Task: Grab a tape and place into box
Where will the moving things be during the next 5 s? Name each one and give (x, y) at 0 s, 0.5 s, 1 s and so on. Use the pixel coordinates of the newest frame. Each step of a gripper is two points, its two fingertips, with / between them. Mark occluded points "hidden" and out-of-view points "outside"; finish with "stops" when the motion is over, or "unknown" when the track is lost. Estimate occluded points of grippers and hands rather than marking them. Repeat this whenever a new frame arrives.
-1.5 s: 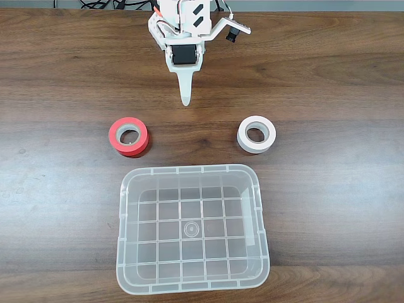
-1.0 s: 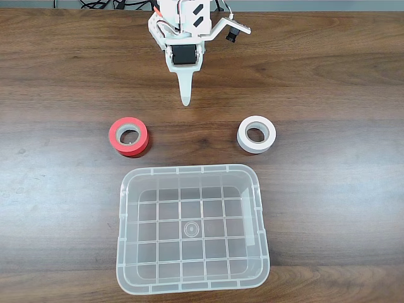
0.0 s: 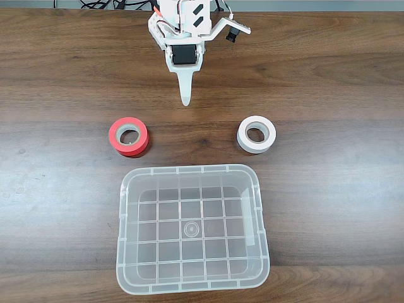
gripper: (185, 106)/(185, 107) (188, 106)/(188, 107) (189, 110)/(189, 111) (189, 110)/(189, 110) (190, 107)/(190, 107) (190, 102)/(190, 102) (147, 111)/(147, 112) (124, 123)/(122, 129) (124, 132)/(121, 145) (125, 142)/(124, 155) (125, 146)/(124, 149)

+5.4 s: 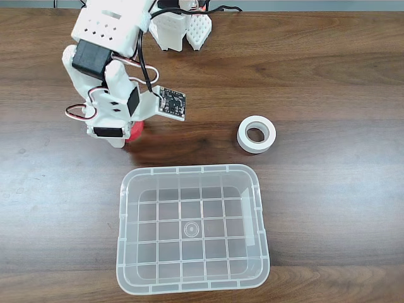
red tape roll: (123, 122) (124, 93) (151, 141) (177, 189) (194, 221) (198, 242) (199, 254) stops
gripper: (123, 138)/(122, 142) (124, 110)/(123, 114) (163, 126)/(163, 129) (182, 207)/(183, 211) (199, 241)/(200, 245) (200, 243)/(203, 254) (199, 223)/(202, 232) (197, 126)/(198, 126) (187, 56)/(187, 56) (187, 102)/(187, 102) (187, 104)/(187, 104)

